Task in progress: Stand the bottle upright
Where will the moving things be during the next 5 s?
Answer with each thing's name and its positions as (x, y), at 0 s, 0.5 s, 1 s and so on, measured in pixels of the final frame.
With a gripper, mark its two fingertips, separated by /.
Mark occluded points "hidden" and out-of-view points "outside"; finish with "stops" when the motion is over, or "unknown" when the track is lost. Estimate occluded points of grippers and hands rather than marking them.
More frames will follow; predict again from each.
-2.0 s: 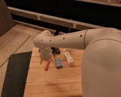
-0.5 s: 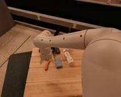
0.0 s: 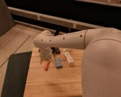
robot's right gripper: (42, 65)/(54, 63) (42, 62)/(53, 60) (49, 54)/(60, 53) (51, 53)/(63, 53) (59, 48)/(70, 49) (63, 45)/(73, 46) (63, 46)/(73, 46) (63, 47)/(72, 47) (64, 47)/(73, 47) (64, 49)/(73, 49) (62, 49)/(70, 48)

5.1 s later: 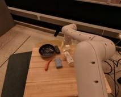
clear plastic bottle with white label: (69, 58) (69, 58) (69, 58) (69, 58) (69, 58) hidden hidden hidden (65, 54) (64, 51) (65, 50)
robot's right gripper: (61, 49)/(70, 48) (61, 50)/(70, 49) (62, 51)/(70, 50) (61, 52)/(69, 51) (61, 54)/(69, 52) (61, 54)/(69, 53) (62, 54)/(68, 53) (65, 53)/(65, 53) (64, 46)/(65, 46) (63, 44)/(64, 43) (64, 42)/(65, 42)

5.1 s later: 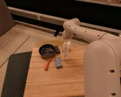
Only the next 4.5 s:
robot's right gripper: (65, 42)/(66, 42) (67, 42)/(68, 42) (65, 43)/(65, 43) (65, 44)/(66, 43) (63, 44)/(64, 43) (63, 43)/(63, 43) (63, 43)/(63, 43) (63, 42)/(63, 42) (61, 43)/(61, 43) (59, 45)/(63, 43)

